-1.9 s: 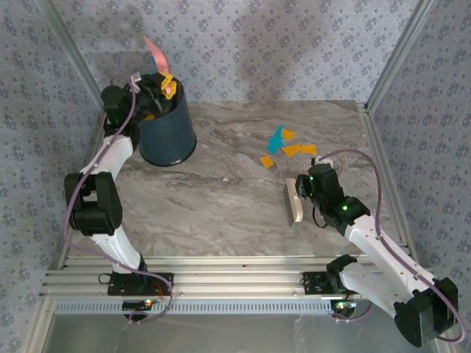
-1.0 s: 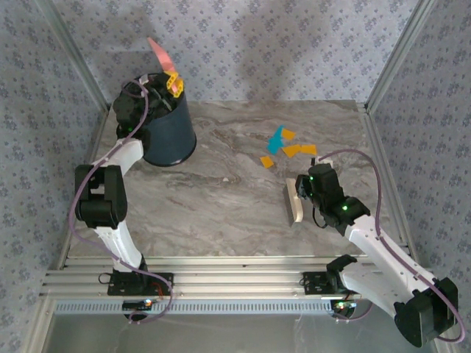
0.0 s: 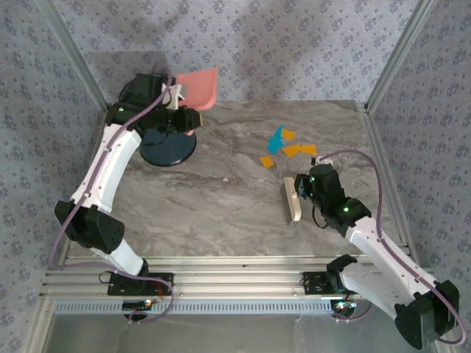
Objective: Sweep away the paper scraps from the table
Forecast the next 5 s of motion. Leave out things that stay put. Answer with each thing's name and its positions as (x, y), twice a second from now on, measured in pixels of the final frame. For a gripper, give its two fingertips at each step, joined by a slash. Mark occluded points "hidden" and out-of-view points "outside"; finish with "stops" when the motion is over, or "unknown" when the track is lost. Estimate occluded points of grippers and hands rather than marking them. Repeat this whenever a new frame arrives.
pink dustpan: (197, 91) (219, 144) (234, 179) (237, 189) (239, 196) (239, 196) (239, 196) (239, 196) (239, 196) stops
beige hand brush: (294, 198) (298, 197) (300, 193) (301, 186) (299, 167) (295, 136) (291, 124) (292, 136) (293, 149) (296, 153) (306, 155)
blue paper scrap: (276, 141) (276, 141) (276, 141) (276, 141) (276, 141) (276, 141) (275, 144) (275, 150) (275, 158) (277, 167) (279, 172)
orange paper scrap: (266, 161) (266, 161) (266, 161) (266, 161) (266, 161) (266, 161) (266, 161) (266, 165) (265, 169) (264, 173) (263, 176)
orange paper scrap: (288, 134) (288, 134) (288, 134) (288, 134) (288, 134) hidden (288, 135) (291, 143) (294, 151) hidden hidden
orange paper scrap: (291, 150) (291, 150) (291, 150) (291, 150) hidden (291, 150) (291, 150) (293, 153) (296, 157) (302, 161) (305, 163)
robot's left gripper: (195, 124)/(200, 122) (205, 169)/(211, 171) (211, 198)/(216, 202) (217, 206)/(222, 209) (215, 210)/(220, 213) stops
robot's right gripper: (300, 178)/(306, 179) (305, 178)/(311, 179) (317, 176)/(322, 179) (321, 171)/(325, 174) (316, 150)/(320, 153) (314, 119)/(317, 122) (311, 107)/(314, 111) (309, 118)/(311, 122) (311, 136)/(315, 140) (313, 142)/(317, 146) (317, 137)/(322, 139)

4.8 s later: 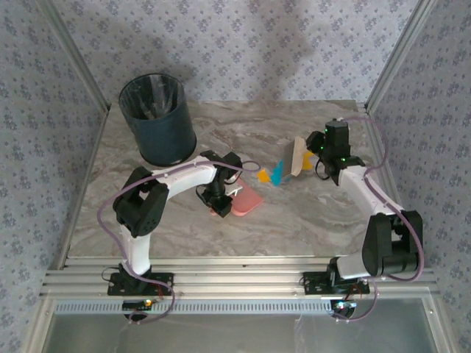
pink dustpan: (241, 198) (243, 198) (246, 198) (248, 198) stops
beige hand brush: (297, 156) (318, 155) (333, 150) (329, 145) (312, 150) (297, 160) (284, 169) (277, 172) (269, 176) (266, 178) (265, 180)
blue paper scrap: (278, 173) (280, 172) (280, 171) (280, 171) (279, 174) (276, 179) (272, 185) (267, 189) (261, 193) (259, 196) (258, 198)
orange paper scrap: (263, 176) (263, 176) (263, 176) (263, 176) (264, 176) (264, 177) (263, 179) (257, 187) (252, 196) (249, 200) (249, 202)
orange paper scrap: hidden hidden (296, 157) (295, 157) (291, 160) (282, 165) (273, 171) (266, 177) (259, 184) (256, 187) (256, 189)
orange paper scrap: (305, 163) (305, 163) (305, 163) (304, 164) (300, 167) (291, 174) (282, 181) (274, 187) (265, 192) (262, 195) (262, 197)
orange paper scrap: (310, 152) (310, 151) (311, 151) (309, 151) (302, 155) (289, 165) (277, 175) (270, 181) (262, 187) (259, 191) (259, 193)
robot's left gripper: (217, 213)/(221, 216) (218, 213)/(222, 216) (220, 213)/(225, 216) (223, 213)/(227, 216) (223, 212)/(228, 215) (226, 209)/(230, 213) (227, 208)/(231, 211) (226, 209)/(230, 212) (226, 209)/(230, 213) (226, 211)/(230, 215) (226, 213)/(230, 217)
robot's right gripper: (313, 137)/(317, 141) (328, 133)/(333, 135) (341, 121)/(347, 122) (327, 121)/(333, 121) (302, 126)/(308, 125) (282, 140)/(287, 138) (274, 150)/(279, 148) (269, 151)/(274, 149) (266, 154)/(271, 153) (276, 152)/(282, 151) (274, 154)/(279, 153)

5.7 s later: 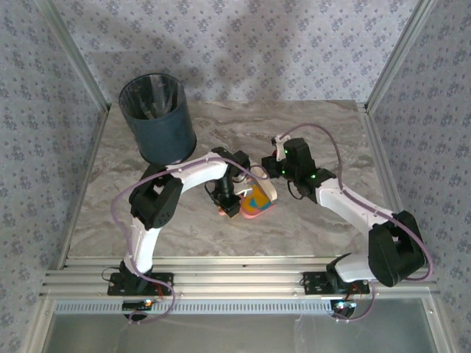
pink dustpan: (251, 199) (252, 201) (252, 199) (254, 189) (256, 168) (249, 135) (234, 103) (215, 86) (194, 74) (178, 68) (172, 65)
beige hand brush: (264, 182) (268, 184) (287, 186) (299, 190) (299, 194) (295, 194) (292, 193) stops
blue paper scrap: (257, 201) (253, 203) (252, 202) (254, 192) (255, 170) (247, 138) (232, 104) (215, 84) (192, 74) (172, 71) (165, 73)
orange paper scrap: (248, 204) (247, 205) (248, 203) (249, 195) (251, 174) (243, 141) (227, 108) (207, 92) (186, 81) (171, 76) (166, 76)
orange paper scrap: (255, 192) (254, 197) (253, 197) (255, 188) (257, 164) (249, 132) (234, 100) (214, 84) (193, 73) (175, 69) (169, 70)
orange paper scrap: (262, 200) (258, 205) (258, 204) (260, 195) (263, 172) (256, 139) (241, 106) (220, 86) (196, 74) (177, 70) (170, 71)
orange paper scrap: (258, 196) (256, 201) (256, 200) (257, 190) (260, 168) (253, 135) (238, 103) (218, 82) (196, 70) (177, 66) (169, 67)
robot's left gripper: (226, 214)/(230, 217) (226, 215)/(230, 218) (227, 214)/(231, 217) (228, 207)/(232, 211) (232, 185)/(237, 188) (231, 159)/(236, 162) (220, 132)/(225, 132) (210, 119)/(215, 117) (196, 102)/(199, 98) (187, 96)/(188, 91) (184, 88)/(183, 83)
robot's right gripper: (264, 161)/(269, 160) (268, 162)/(273, 161) (287, 162)/(293, 162) (307, 172)/(313, 173) (305, 174)/(311, 175) (302, 174)/(308, 175) (299, 173)/(305, 174) stops

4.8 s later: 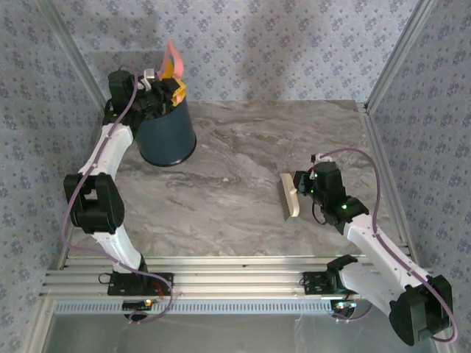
pink dustpan: (173, 67) (170, 63) (163, 60) (162, 60) (163, 62) (171, 71) (176, 77) (194, 93) (220, 117) (238, 142) (245, 161)
blue paper scrap: (166, 73) (163, 73) hidden hidden hidden hidden hidden hidden hidden (152, 113) (152, 113)
robot's left gripper: (185, 91)/(185, 86) (183, 86)/(181, 81) (179, 79)/(176, 74) (179, 78)/(175, 73) (181, 80)/(177, 75) (185, 93)/(184, 87) (184, 102)/(186, 98) (193, 126)/(198, 124) (207, 147)/(212, 148) (216, 165)/(221, 169) (222, 180)/(227, 183)

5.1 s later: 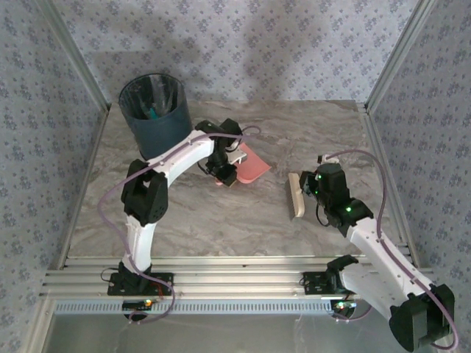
pink dustpan: (247, 165) (248, 170) (249, 175) stops
beige hand brush: (297, 195) (298, 196) (299, 196) (300, 192) (302, 188) (301, 179) (291, 168) (272, 163) (261, 164) (257, 168) (260, 168)
robot's left gripper: (224, 181)/(228, 184) (230, 188)/(234, 190) (229, 191)/(234, 194) (225, 190)/(232, 196) (221, 182)/(229, 190) (205, 176)/(215, 183) (183, 178)/(195, 184) (175, 182)/(188, 186) (174, 184)/(187, 187) stops
robot's right gripper: (305, 174)/(311, 176) (307, 176)/(313, 177) (307, 176)/(313, 177) (308, 176)/(314, 177) (308, 173)/(314, 174) (300, 159)/(306, 158) (282, 148)/(287, 145) (262, 147)/(267, 144) (250, 153)/(254, 149) (243, 161)/(247, 157) (240, 169)/(247, 162)

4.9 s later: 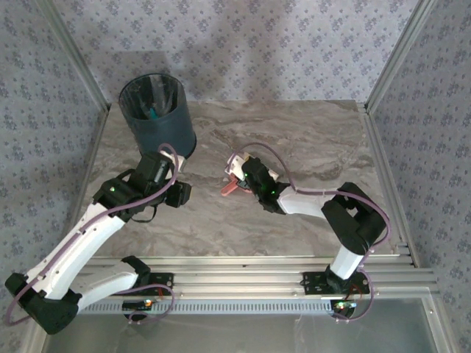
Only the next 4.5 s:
robot's left gripper: (174, 186)/(187, 190) (173, 187)/(186, 191) (173, 187)/(186, 191) (173, 188)/(186, 192) (170, 184)/(184, 188) (159, 178)/(174, 180) (140, 175)/(164, 176) (118, 182)/(144, 177) (116, 181)/(142, 175) (128, 177)/(154, 174)
robot's right gripper: (241, 167)/(247, 160) (240, 178)/(248, 167) (238, 185)/(247, 172) (238, 193)/(246, 178) (234, 196)/(242, 179) (245, 187)/(258, 171) (277, 171)/(295, 162) (313, 170)/(339, 170) (320, 173)/(348, 176) (319, 171)/(345, 175)

